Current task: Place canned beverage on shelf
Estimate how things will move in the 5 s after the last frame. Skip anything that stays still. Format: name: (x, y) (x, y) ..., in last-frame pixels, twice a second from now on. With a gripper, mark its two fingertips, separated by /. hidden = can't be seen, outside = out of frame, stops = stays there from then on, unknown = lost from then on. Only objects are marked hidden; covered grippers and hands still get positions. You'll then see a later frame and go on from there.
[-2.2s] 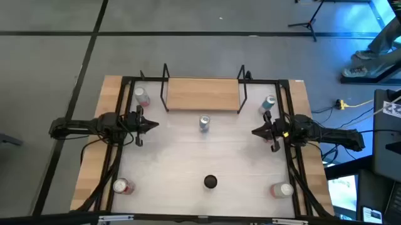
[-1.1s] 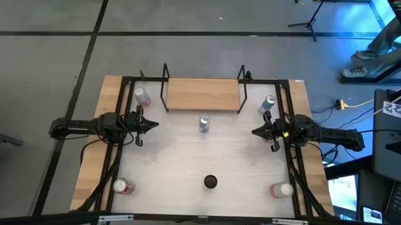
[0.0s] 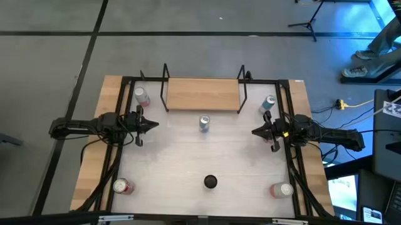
slim teal and silver can: (267, 104) (267, 104) (267, 104) (267, 104) (267, 104) (267, 104) (267, 104) (267, 104) (267, 99) (267, 87) (266, 74)
robot's left gripper: (159, 124)/(159, 124) (155, 118)/(155, 118) (145, 113)/(145, 113) (141, 109)/(141, 109) stops
robot's right gripper: (252, 133)/(252, 132) (252, 121)/(252, 120) (255, 108)/(255, 108) (268, 89)/(268, 89) (273, 81)/(273, 81) (267, 95)/(274, 91) (267, 99)/(278, 91) (265, 104)/(275, 97) (266, 104)/(272, 100) (267, 93)/(274, 89) (271, 72)/(279, 68)

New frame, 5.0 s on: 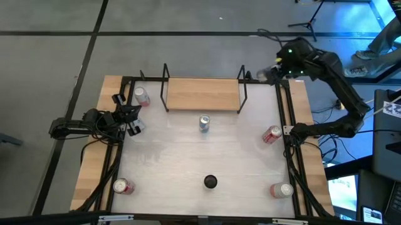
slim teal and silver can: (266, 74) (245, 71) (235, 71) (233, 74) (230, 76) (229, 77) (229, 77) (229, 77) (229, 77) (229, 77) hidden
robot's right gripper: (271, 72)/(279, 68) (248, 70)/(255, 65) (232, 67)/(239, 61) (233, 69)/(239, 64) (229, 74)/(235, 69) (228, 75)/(234, 70) (228, 76)/(234, 71) (227, 78)/(235, 71) (229, 74)/(237, 66) (218, 87)/(224, 77) (207, 108)/(209, 95)

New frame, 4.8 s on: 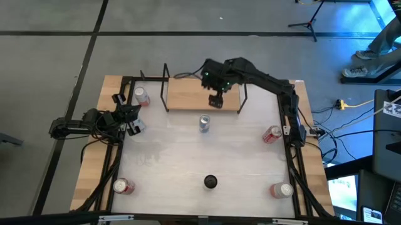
slim blue and silver can: (204, 124) (204, 124) (204, 124) (204, 124) (204, 124) (204, 124) (206, 122) (211, 114) (219, 104) (226, 94) (227, 93)
robot's right gripper: (212, 99)/(215, 87) (203, 119)/(203, 106) (204, 125)/(204, 113) (203, 126)/(203, 114) (204, 128)/(204, 116) (203, 127)/(203, 118) (205, 124)/(204, 116) (210, 118)/(210, 109) (223, 100)/(224, 91) (226, 95)/(227, 87) (226, 95)/(227, 87)

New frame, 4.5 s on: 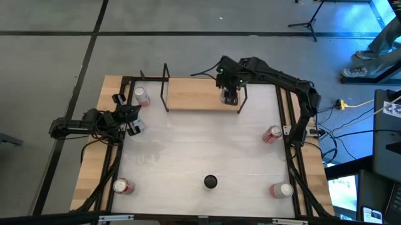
robot's left gripper: (141, 106)/(141, 106) (141, 106)/(141, 106) (141, 106)/(141, 106) (141, 106)/(141, 106) (141, 106)/(141, 106) (141, 106)/(141, 106) (141, 106)/(141, 106) (141, 106)/(141, 106) (141, 115)/(141, 115) (141, 112)/(141, 113) (140, 109)/(140, 109)
robot's right gripper: (226, 95)/(227, 87) (226, 95)/(227, 87) (226, 94)/(227, 86) (228, 93)/(229, 85) (227, 93)/(228, 85) (227, 93)/(228, 86) (227, 94)/(229, 84) (230, 91)/(231, 81) (226, 100)/(227, 89) (238, 112)/(240, 100) (263, 116)/(269, 107)

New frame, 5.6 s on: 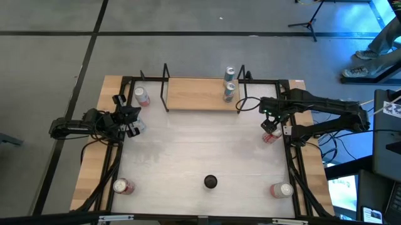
red soda can: (271, 134) (271, 134) (271, 134) (271, 134) (264, 132) (245, 128) (227, 132) (215, 132) stops
robot's right gripper: (269, 127)/(279, 118) (273, 136)/(284, 126) (268, 135)/(279, 126) (269, 138)/(278, 128) (266, 135)/(272, 127) (248, 130)/(252, 121) (228, 135)/(229, 124) (219, 136)/(216, 125) (218, 138)/(214, 124) (217, 136)/(214, 121) (212, 131)/(215, 116)

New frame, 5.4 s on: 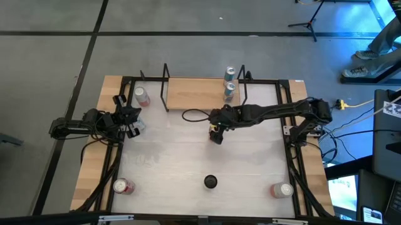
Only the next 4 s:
red soda can: (214, 132) (214, 132) (214, 132) (213, 134) (209, 141) (209, 145) stops
robot's right gripper: (209, 132)/(216, 119) (211, 134)/(217, 121) (211, 136)/(217, 124) (212, 137)/(214, 127) (207, 146)/(205, 135) (211, 151)/(206, 140) (211, 149)/(206, 135) (210, 144)/(212, 130) (207, 145)/(210, 132)

